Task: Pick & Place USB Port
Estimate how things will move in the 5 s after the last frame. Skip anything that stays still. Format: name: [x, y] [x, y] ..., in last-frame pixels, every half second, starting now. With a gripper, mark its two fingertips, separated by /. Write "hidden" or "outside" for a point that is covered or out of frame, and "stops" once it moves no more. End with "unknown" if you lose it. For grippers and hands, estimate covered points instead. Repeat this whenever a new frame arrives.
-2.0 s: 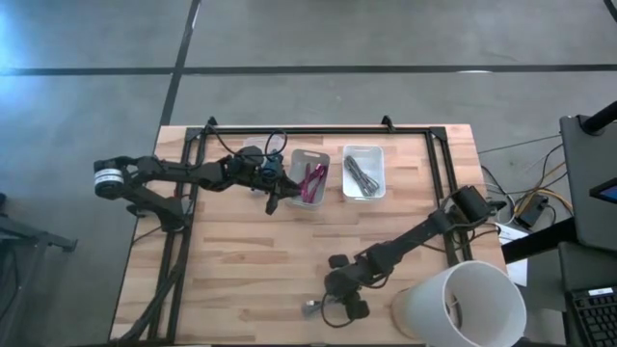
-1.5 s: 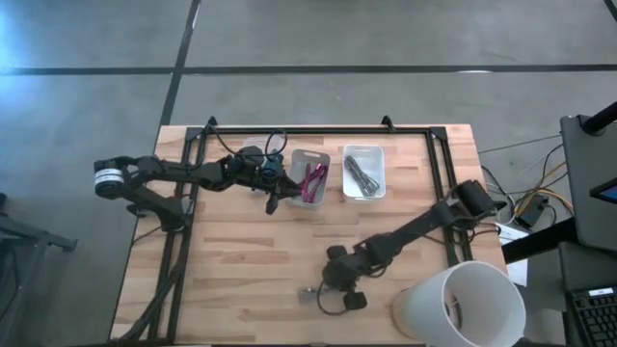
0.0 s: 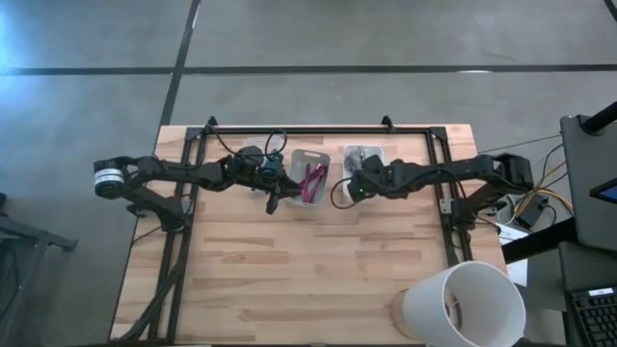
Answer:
robot's right gripper: [369, 176]/[369, 176] [371, 176]/[371, 176] [372, 179]/[372, 179] [372, 179]/[372, 179] [370, 178]/[370, 178] [366, 177]/[366, 177] [367, 176]/[368, 176] [365, 178]/[370, 176] [362, 162]/[364, 160] [373, 162]/[376, 158] [368, 170]/[369, 165]

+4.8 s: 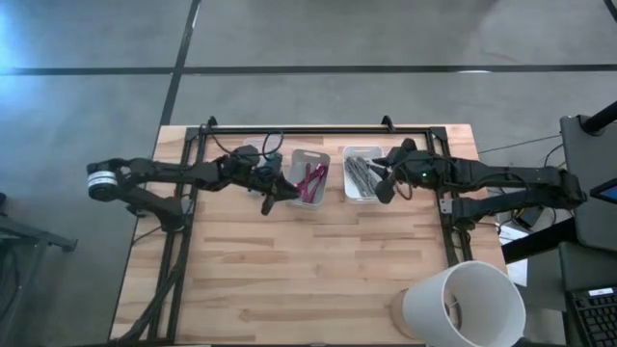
robot's left gripper: [299, 190]/[299, 194] [267, 177]/[269, 182] [232, 174]/[234, 180] [236, 193]/[236, 199] [233, 197]/[233, 203] [238, 203]/[238, 208] [238, 192]/[240, 198] stops
robot's right gripper: [370, 166]/[373, 162] [377, 169]/[378, 165] [392, 171]/[393, 166] [400, 182]/[400, 178] [400, 187]/[400, 182] [399, 190]/[399, 185] [394, 202]/[393, 198] stops

